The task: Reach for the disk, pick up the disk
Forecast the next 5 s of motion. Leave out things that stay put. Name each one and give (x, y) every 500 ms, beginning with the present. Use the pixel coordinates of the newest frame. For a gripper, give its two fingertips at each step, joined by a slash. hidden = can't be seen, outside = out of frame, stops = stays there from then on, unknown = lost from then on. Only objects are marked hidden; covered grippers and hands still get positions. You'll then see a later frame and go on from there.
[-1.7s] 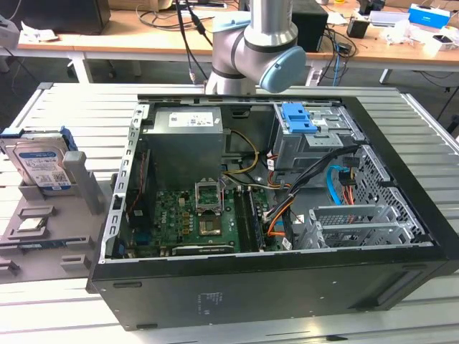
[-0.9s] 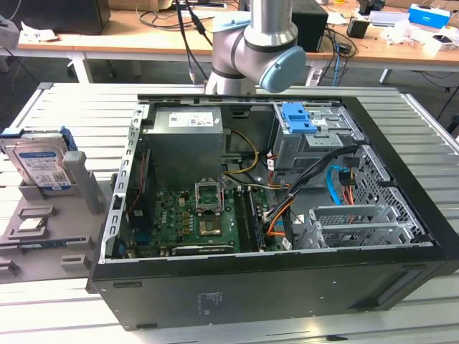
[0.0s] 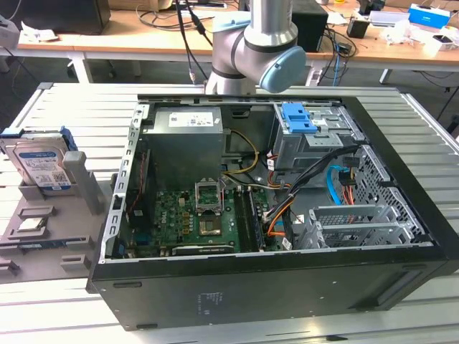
black two-finger gripper: outside outside outside outside outside outside (6, 140)/(20, 121) (8, 143)/(22, 124) (11, 146)/(25, 127) (13, 149)/(27, 130) (16, 152)/(30, 133)

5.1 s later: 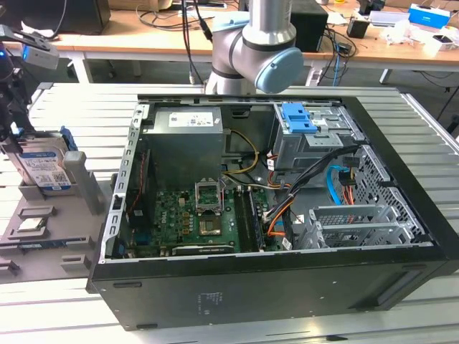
black two-finger gripper: (16, 153)/(30, 134) (18, 155)/(31, 136) (19, 156)/(32, 137) (21, 158)/(33, 139) (22, 160)/(34, 141) (23, 161)/(35, 142) (24, 162)/(35, 143) (25, 160)/(32, 146) stops

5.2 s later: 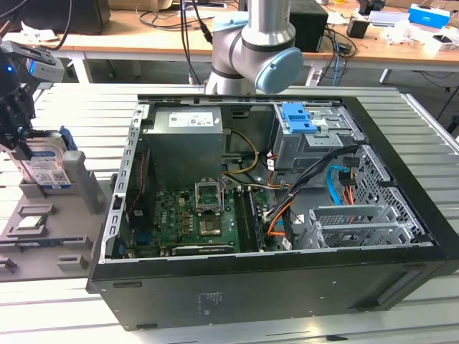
hard disk in blue caddy: (45, 161) (44, 157) (43, 154) (41, 149) (39, 144) (38, 140) (36, 136) (35, 132) (33, 128) (32, 123) (29, 117)
black two-finger gripper: (25, 159)/(31, 146) (23, 156)/(29, 143) (21, 151)/(27, 139) (18, 146)/(25, 133) (15, 140)/(22, 127) (13, 136)/(20, 123) (11, 131)/(17, 118) (9, 127)/(15, 114) (6, 122)/(13, 109) (4, 117)/(10, 104) (2, 111)/(8, 98)

